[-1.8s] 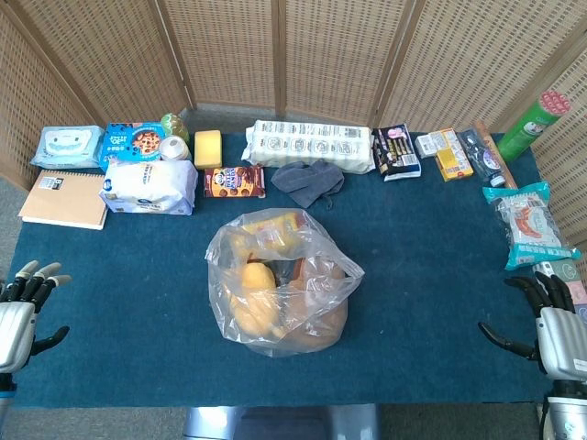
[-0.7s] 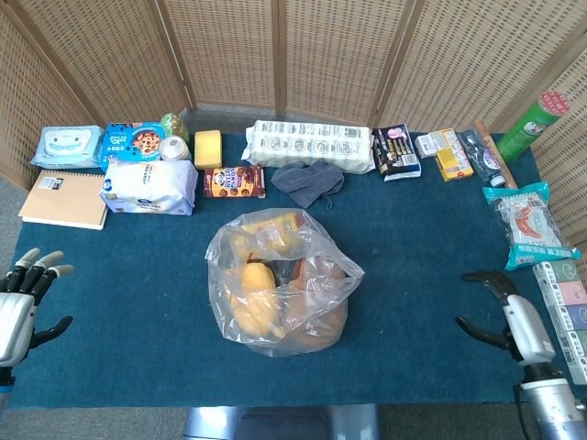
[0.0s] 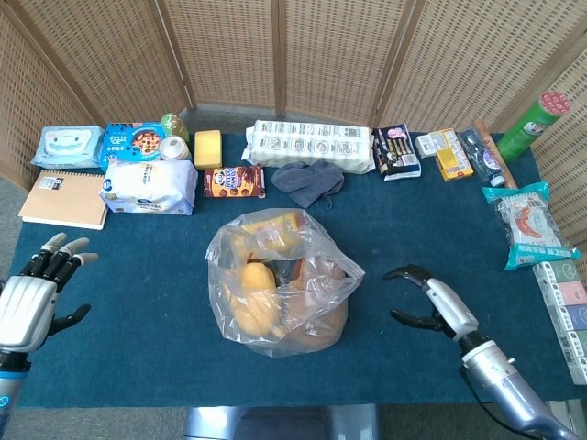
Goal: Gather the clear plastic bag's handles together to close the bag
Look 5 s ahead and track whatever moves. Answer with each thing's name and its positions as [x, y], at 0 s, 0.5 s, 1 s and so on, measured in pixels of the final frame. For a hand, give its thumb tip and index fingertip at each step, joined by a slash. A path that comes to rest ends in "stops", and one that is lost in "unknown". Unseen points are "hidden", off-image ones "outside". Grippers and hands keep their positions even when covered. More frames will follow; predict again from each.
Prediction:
left robot hand: [90, 305]/[98, 257] [91, 303]/[99, 254] [92, 298]/[102, 250] [95, 294]/[104, 246] [98, 296]/[108, 248] [101, 299]/[111, 251] [103, 300]/[113, 253] [116, 288]/[127, 241] [147, 266]/[161, 222] [197, 256]/[222, 214] [237, 244]/[250, 222]
right robot hand: [391, 313]/[383, 277] [365, 302]/[356, 273] [346, 291]/[332, 270] [339, 279]/[312, 270] [357, 248]/[308, 260] [383, 219]/[327, 234] [402, 203]/[344, 217] [388, 214]/[349, 219] [369, 228]/[349, 225] [364, 234]/[346, 227] [369, 234]/[351, 226]

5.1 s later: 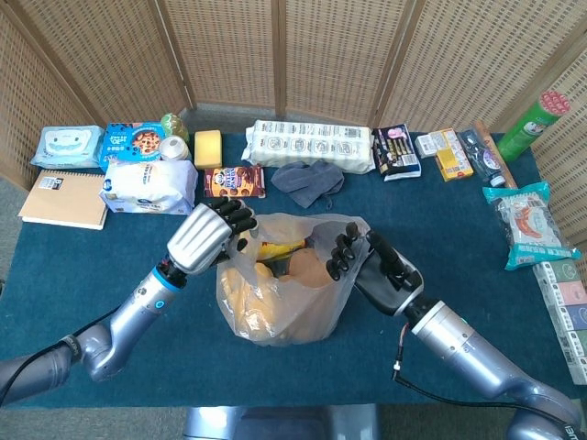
left robot hand: [245, 241]/[254, 225] [241, 237]/[250, 212] [242, 228]/[248, 213] [251, 220]/[255, 211] [268, 216]/[276, 201] [284, 214]/[296, 196] [296, 213]/[311, 192] [306, 213]/[324, 190] [312, 212]/[330, 190] [316, 212]/[335, 189] [317, 212]/[338, 187]
right robot hand: [371, 234]/[352, 225] [370, 235]/[352, 227] [356, 246]/[337, 232] [343, 254]/[319, 235] [350, 234]/[305, 230] [350, 225]/[297, 225] [346, 222]/[292, 223] [336, 220]/[284, 224] [332, 218]/[278, 225] [329, 217]/[275, 227] [328, 214]/[273, 227]

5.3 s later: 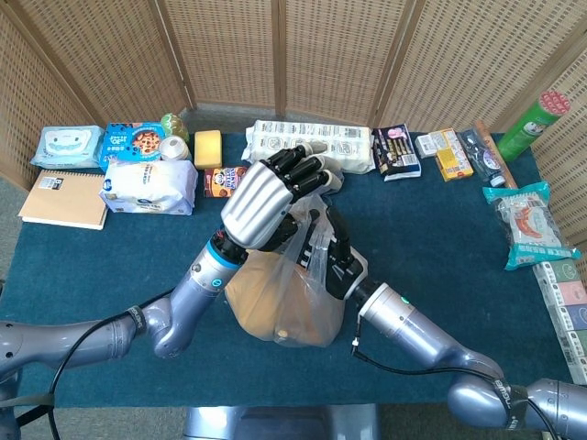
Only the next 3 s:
left robot hand: [317, 213]/[339, 187] [317, 210]/[340, 183] [310, 209]/[334, 169] [292, 215]/[322, 158] [274, 215]/[299, 152] [212, 232]/[226, 168] [143, 270]/[145, 210]
right robot hand: [328, 210]/[272, 226] [327, 214]/[275, 228] [335, 214]/[283, 237] [342, 207]/[291, 223] [350, 200]/[296, 218] [338, 210]/[298, 221] [327, 215]/[312, 213]

